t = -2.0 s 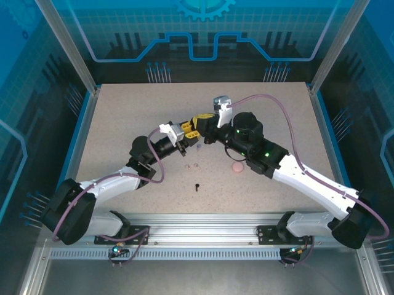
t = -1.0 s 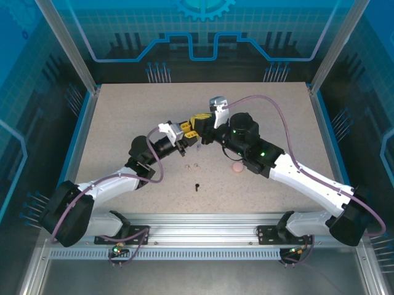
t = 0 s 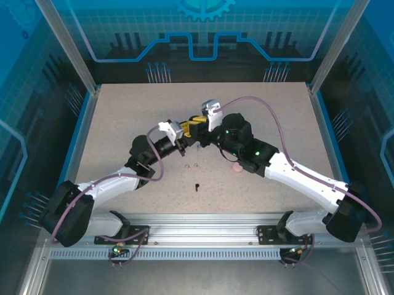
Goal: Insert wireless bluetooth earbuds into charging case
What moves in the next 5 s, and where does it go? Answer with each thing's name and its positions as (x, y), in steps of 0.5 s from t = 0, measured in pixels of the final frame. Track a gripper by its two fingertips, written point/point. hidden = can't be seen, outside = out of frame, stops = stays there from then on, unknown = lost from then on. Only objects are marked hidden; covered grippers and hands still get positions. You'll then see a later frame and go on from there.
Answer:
black charging case: (195, 122) (195, 122) (195, 122) (193, 125) (185, 124) (177, 121) (175, 121) stops
robot's left gripper: (197, 123)/(200, 127) (196, 121)/(199, 124) (196, 121)/(199, 125) (194, 125)/(197, 129) (185, 125)/(188, 129) (176, 122)/(180, 124) stops
robot's right gripper: (191, 120)/(196, 118) (184, 119)/(199, 114) (189, 107)/(206, 104) (215, 117)/(233, 117) (211, 166)/(228, 168) (196, 180)/(208, 181) (193, 182)/(202, 183) (194, 182)/(201, 183) (195, 182)/(201, 182) (196, 182)/(200, 182) (198, 175)/(202, 176)

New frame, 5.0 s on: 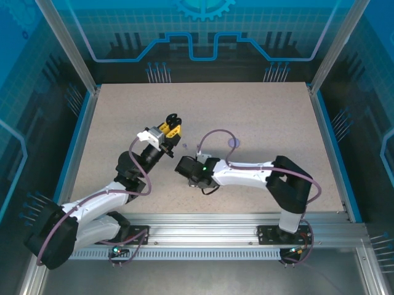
black charging case: (174, 120) (178, 122) (184, 125) (191, 127) (192, 127) (192, 127) (192, 128) (192, 128) (191, 128) (190, 127) (189, 126)
robot's left gripper: (174, 121)/(178, 124) (178, 123)/(182, 126) (188, 126)/(191, 130) (193, 127)/(196, 131) (193, 127)/(196, 132) (193, 128)/(196, 132) (194, 129)/(196, 133) (194, 130)/(196, 134) (193, 129)/(196, 133) (192, 128)/(195, 132) (191, 125)/(194, 129)
robot's right gripper: (198, 175)/(202, 176) (209, 146)/(212, 147) (212, 115)/(216, 115) (200, 111)/(204, 111) (195, 116)/(198, 115) (195, 117)/(199, 117) (196, 118)/(199, 118) (196, 121)/(199, 120) (194, 121)/(197, 120) (191, 121)/(202, 120) (185, 115)/(203, 113)

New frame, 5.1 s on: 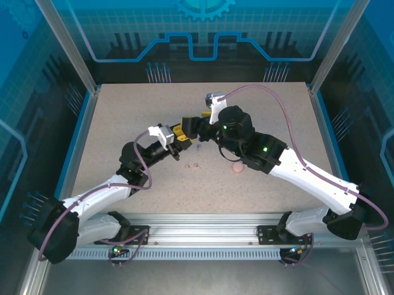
black charging case: (189, 125) (193, 127) (196, 129) (199, 131) (199, 130) (192, 129) (178, 137) (171, 148) (172, 151) stops
robot's left gripper: (191, 125)/(194, 129) (194, 127)/(196, 131) (197, 131)/(200, 135) (200, 131)/(203, 136) (199, 128)/(202, 132) (193, 128)/(195, 131) (176, 138)/(179, 138) (170, 151)/(173, 150) (168, 154)/(173, 152) (158, 143)/(164, 141) (155, 127)/(162, 125)
robot's right gripper: (186, 114)/(204, 112) (197, 100)/(213, 100) (192, 105)/(198, 106) (195, 117)/(199, 117) (209, 117)/(217, 117) (223, 131)/(234, 133) (225, 148)/(240, 151) (223, 149)/(240, 152) (224, 145)/(241, 149) (225, 145)/(243, 148) (231, 160)/(250, 162)

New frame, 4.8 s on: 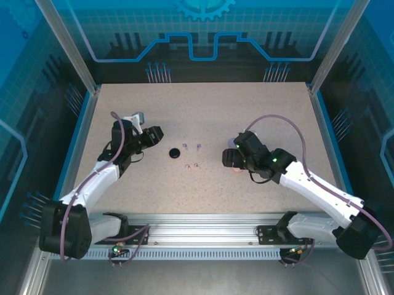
pink charging case: (238, 167) hidden hidden (238, 167) (238, 167) (238, 167) (229, 155) (220, 144) (212, 133) stops
robot's left gripper: (155, 131)/(161, 129) (162, 122)/(169, 121) (168, 121)/(176, 121) (170, 119)/(178, 119) (173, 119)/(181, 120) (176, 118)/(183, 119) (185, 131)/(192, 133) (195, 133)/(200, 136) (203, 135)/(207, 139) (205, 135)/(209, 137) (206, 132)/(209, 134)
robot's right gripper: (229, 153)/(247, 156) (230, 164)/(249, 164) (229, 163)/(245, 160) (231, 165)/(245, 162) (232, 166)/(243, 164) (232, 165)/(241, 164) (228, 142)/(236, 145) (220, 128)/(226, 134) (212, 124)/(217, 132) stops

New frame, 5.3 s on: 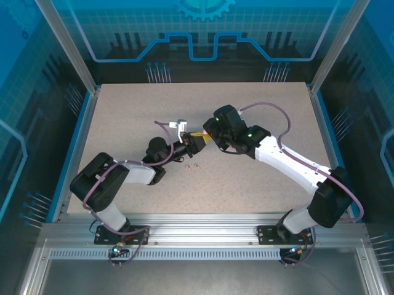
robot's right gripper: (209, 124)/(214, 132) (209, 124)/(214, 132) (208, 119)/(218, 133) (226, 116)/(240, 124) (212, 130)/(226, 127) (207, 130)/(220, 127) (213, 125)/(225, 123) (218, 128)/(227, 127) (215, 129)/(221, 127) (213, 129)/(218, 128) (213, 128)/(213, 128)

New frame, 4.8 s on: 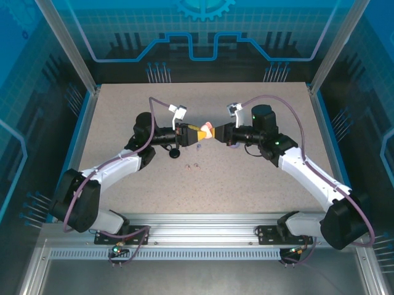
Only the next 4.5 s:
pink charging case: (207, 130) (208, 127) (210, 120) (209, 119) (206, 119) (205, 119) (204, 119) (197, 117) (182, 112) (166, 108)
robot's left gripper: (206, 131)/(206, 132) (205, 131)/(207, 135) (201, 117)/(205, 124) (202, 118)/(205, 125) (203, 121)/(205, 127) (204, 123)/(205, 126) (204, 124)/(204, 126) (200, 122)/(201, 124) (184, 116)/(186, 119) (166, 111)/(169, 113)
robot's right gripper: (212, 128)/(214, 128) (215, 126)/(215, 126) (217, 115)/(217, 115) (216, 116)/(216, 116) (213, 115)/(213, 115) (211, 116)/(211, 116) (210, 115)/(210, 115) (211, 115)/(221, 111) (203, 144)/(216, 139) (187, 156)/(200, 153)

